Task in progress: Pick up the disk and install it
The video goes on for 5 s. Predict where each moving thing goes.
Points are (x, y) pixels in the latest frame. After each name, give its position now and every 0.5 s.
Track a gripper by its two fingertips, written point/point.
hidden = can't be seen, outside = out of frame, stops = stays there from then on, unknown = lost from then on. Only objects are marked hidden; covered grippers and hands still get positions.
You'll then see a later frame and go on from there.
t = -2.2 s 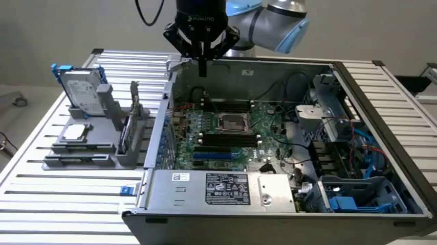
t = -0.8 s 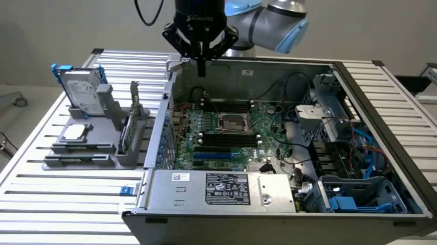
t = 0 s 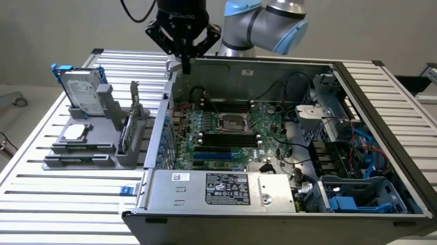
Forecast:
gripper: (189, 74)/(189, 74) (179, 72)/(179, 72) (170, 71)/(170, 71) (162, 68)/(162, 68) (154, 66)/(154, 66) (146, 64)/(146, 64) (139, 62)/(138, 62) (131, 60)/(131, 60) (123, 58)/(123, 58) (115, 56)/(115, 56) (107, 54)/(107, 54)

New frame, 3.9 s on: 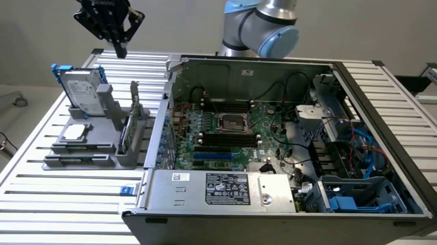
gripper: (125, 58)/(124, 58) (117, 57)/(116, 57) (108, 55)/(108, 55) (101, 53)/(100, 53) (93, 51)/(92, 51) (85, 50)/(84, 50) (76, 49)/(75, 49) (65, 49)/(65, 49) stops

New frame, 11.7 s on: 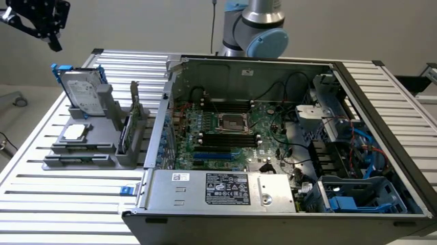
gripper: (58, 52)/(58, 52) (58, 53)/(58, 53) (59, 53)/(59, 53) (60, 54)/(60, 54) (60, 55)/(60, 55) (61, 56)/(61, 56) (61, 58)/(61, 58) (61, 59)/(61, 59) (61, 58)/(61, 59) (62, 57)/(60, 62) (64, 56)/(60, 65)

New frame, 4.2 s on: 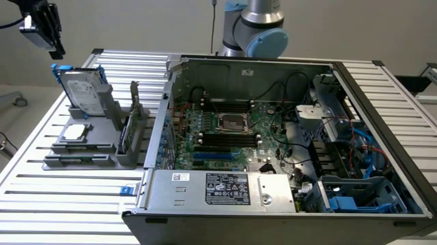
gripper: (61, 58)/(60, 60) (63, 56)/(60, 63) (65, 57)/(60, 67) (67, 60)/(61, 70) (68, 64)/(62, 73) (70, 67)/(63, 76) (71, 70)/(65, 79) (73, 73)/(66, 82) (74, 76)/(68, 85) (76, 78)/(70, 88) (78, 79)/(72, 88)

